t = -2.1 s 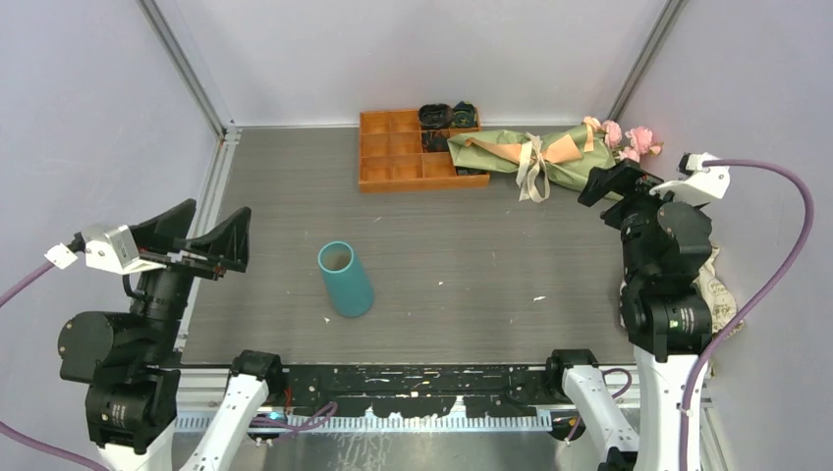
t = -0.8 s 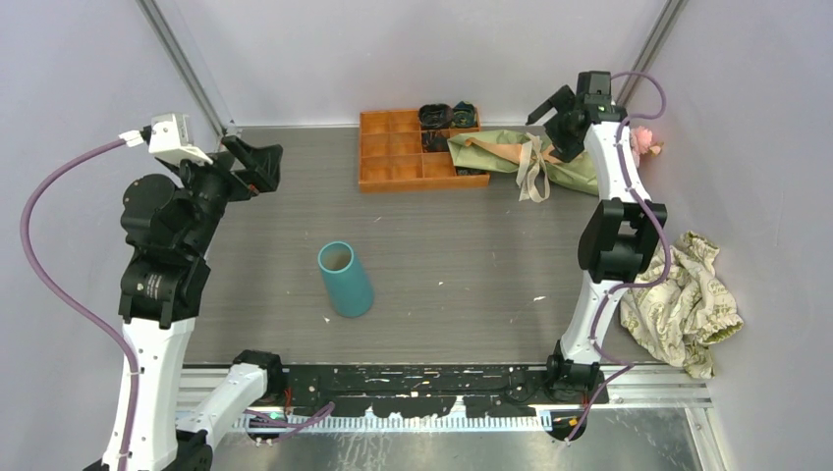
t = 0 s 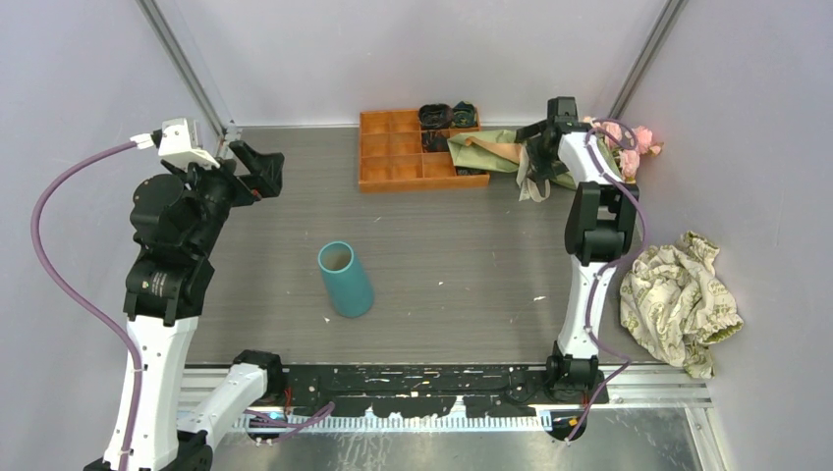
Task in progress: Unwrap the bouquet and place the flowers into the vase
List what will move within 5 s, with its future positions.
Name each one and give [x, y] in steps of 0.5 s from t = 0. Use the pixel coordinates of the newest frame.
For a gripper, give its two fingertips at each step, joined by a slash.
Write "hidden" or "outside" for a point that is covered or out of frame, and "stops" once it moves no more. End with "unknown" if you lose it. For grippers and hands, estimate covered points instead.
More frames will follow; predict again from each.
pink flower bouquet in green wrapping: [564, 156] [561, 149] [555, 144] [481, 150] [484, 257] [488, 266] stops
beige ribbon: [532, 168] [533, 169] [524, 167] [457, 179] [464, 274] [471, 284] [476, 290] stops
robot's left gripper: [236, 160]/[279, 153] [230, 163]/[275, 155] [230, 167]/[274, 158] [233, 168]/[273, 157] [239, 170]/[276, 158] [237, 172]/[275, 159] [209, 173]/[249, 155] [213, 185]/[254, 167] [224, 195]/[264, 178] stops
robot's right gripper: [516, 145]/[528, 176] [515, 156]/[515, 157] [530, 152]/[531, 154] [468, 187]/[471, 188] [475, 293]/[489, 295] [460, 270]/[499, 274] [388, 239]/[425, 232] [354, 236]/[389, 226] [345, 254]/[376, 242] [341, 266]/[360, 259] [361, 258]/[371, 253]

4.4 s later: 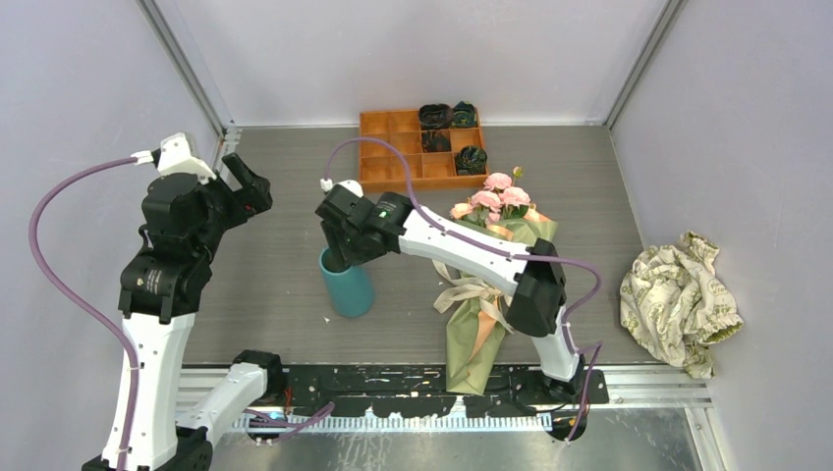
teal vase: [346, 280] [351, 271] [357, 263] [383, 230] [409, 197] [410, 195] stops
robot's left gripper: [225, 197]/[265, 180] [222, 199]/[263, 182] [224, 200]/[265, 184] [231, 203]/[270, 187] [242, 204]/[279, 188] [257, 210]/[292, 195] [267, 212]/[301, 198] [283, 213]/[314, 202] [372, 254]/[399, 260] [410, 281]/[439, 290] [436, 273]/[464, 280]
robot's right gripper: [342, 265]/[364, 257] [361, 259]/[370, 254] [372, 234]/[380, 231] [390, 198]/[397, 197] [424, 176]/[430, 174] [418, 172]/[435, 167] [408, 159]/[435, 153] [458, 178]/[493, 175] [488, 269]/[519, 272] [502, 266]/[534, 272] [514, 264]/[547, 270]

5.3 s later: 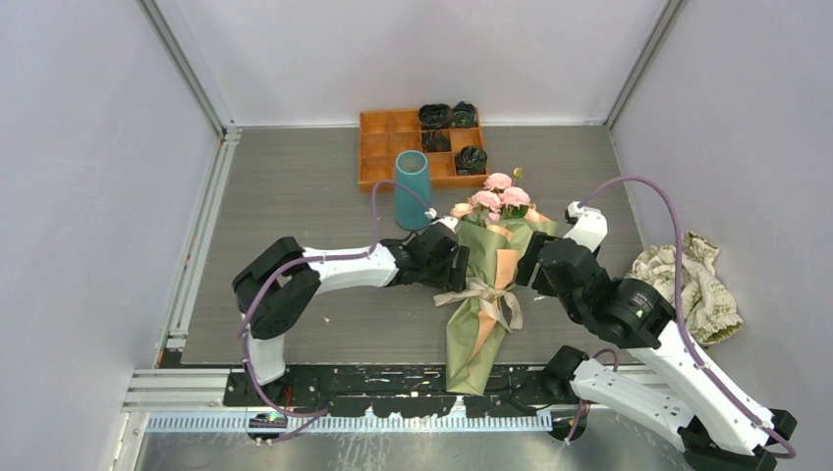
pink flower bouquet in green wrapping: [492, 272] [492, 272] [489, 271] [472, 263] [456, 254] [459, 253] [462, 248] [465, 244] stops
beige ribbon: [479, 293] [480, 293] [477, 291] [457, 281] [430, 266] [428, 262] [428, 258] [431, 256] [433, 256] [434, 254] [440, 249]
robot's left gripper: [437, 279]/[464, 284] [452, 269]/[463, 270] [454, 269]/[455, 269] [437, 221]/[438, 222] [417, 219]/[418, 219] [400, 227]/[401, 227] [385, 225]/[386, 225] stops
robot's right gripper: [520, 262]/[553, 268] [521, 264]/[551, 270] [519, 264]/[549, 270] [504, 275]/[534, 280] [476, 284]/[501, 286] [432, 299]/[449, 297] [419, 288]/[437, 285] [435, 280]/[435, 280] [439, 278]/[452, 276] [440, 281]/[454, 278] [452, 270]/[452, 270]

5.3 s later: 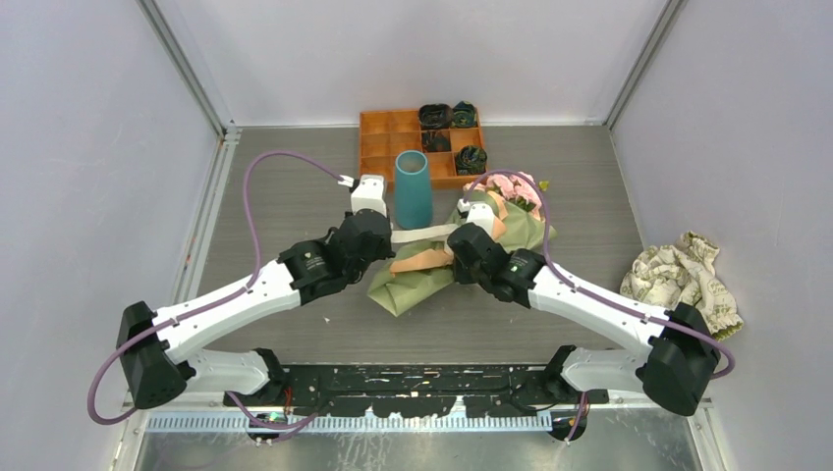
pink flower bouquet in green wrapping: [470, 243] [472, 258] [472, 258] [480, 263] stops
beige ribbon: [445, 245] [446, 267] [450, 271] [464, 272] [450, 276] [454, 285] [455, 290] stops
robot's left gripper: [387, 229]/[388, 229] [392, 232]/[393, 232] [383, 234]/[384, 234] [352, 254]/[353, 254] [287, 250]/[289, 250] [248, 259]/[265, 251] [333, 250]/[337, 250] [404, 283]/[405, 283] [427, 297]/[428, 297] stops
robot's right gripper: [458, 265]/[459, 265] [462, 275]/[463, 275] [489, 266]/[489, 266] [573, 241]/[574, 241] [629, 244]/[629, 244] [633, 235]/[646, 245] [533, 249]/[558, 259] [459, 284]/[477, 288] [468, 284]/[481, 287] [474, 280]/[487, 283] [471, 290]/[485, 293]

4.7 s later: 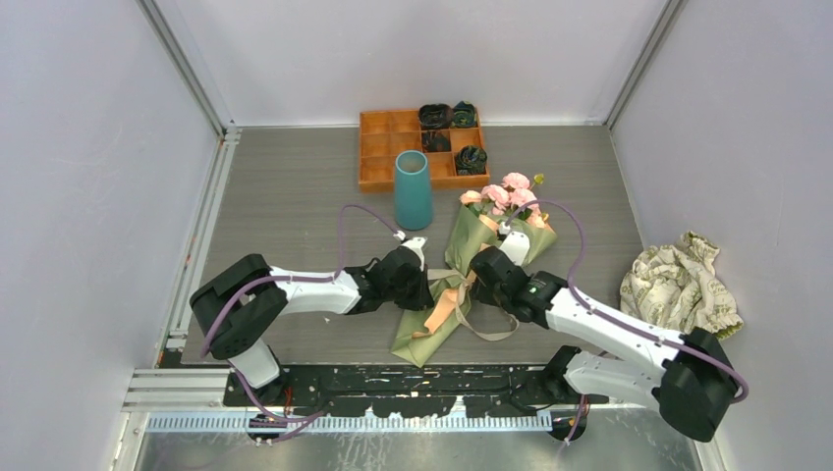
pink flower bouquet in green wrapping: [480, 260] [480, 260] [475, 257] [472, 252] [475, 250] [477, 247] [479, 246] [481, 244] stops
beige ribbon: [456, 295] [455, 295] [454, 292] [456, 289] [461, 285] [464, 283] [466, 281] [468, 279] [469, 274] [461, 264] [466, 266]
robot's left gripper: [431, 301]/[431, 301] [430, 301]/[431, 301] [430, 300]/[431, 300] [429, 299]/[430, 299] [431, 301]/[432, 301] [431, 302]/[432, 302] [434, 300]/[435, 300] [440, 298]/[441, 298] [440, 299]/[441, 299] [413, 254]/[414, 254] [442, 290]/[443, 291]
robot's right gripper: [475, 287]/[487, 289] [468, 286]/[484, 289] [465, 281]/[480, 283] [465, 277]/[476, 278] [482, 260]/[496, 263] [473, 264]/[489, 267] [470, 262]/[473, 263] [485, 255]/[485, 255] [500, 237]/[500, 237] [501, 251]/[501, 251] [489, 257]/[490, 257]

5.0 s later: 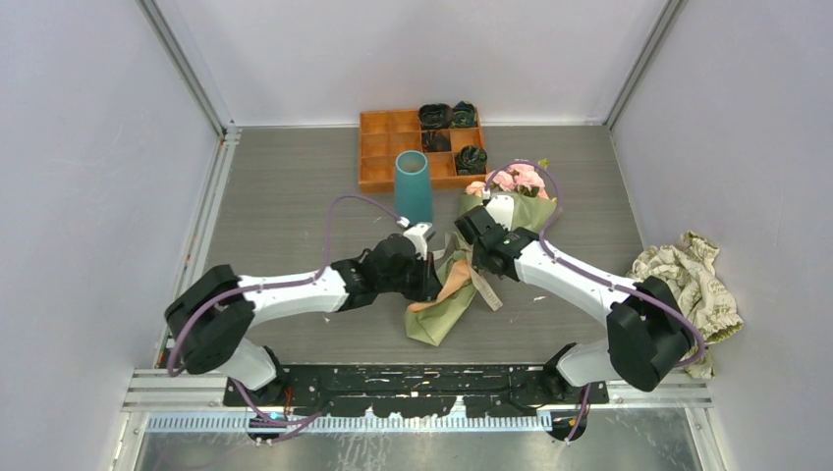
pink flower bouquet in green wrapping: [485, 246] [491, 246] [495, 244] [498, 243] [498, 243] stops
beige ribbon: [466, 267] [479, 267] [504, 261] [514, 261] [517, 263] [517, 264] [517, 265] [517, 265] [513, 259] [510, 259] [569, 247]
robot's left gripper: [444, 291]/[444, 291] [468, 297]/[469, 297] [474, 292]/[475, 292] stops
robot's right gripper: [489, 257]/[489, 257] [487, 251]/[487, 251] [500, 217]/[500, 217] [574, 151]/[574, 151] [501, 241]/[517, 242] [480, 255]/[507, 259] [490, 244]/[512, 249] [496, 246]/[497, 246] [508, 228]/[509, 228] [537, 196]/[538, 197] [641, 178]/[641, 178]

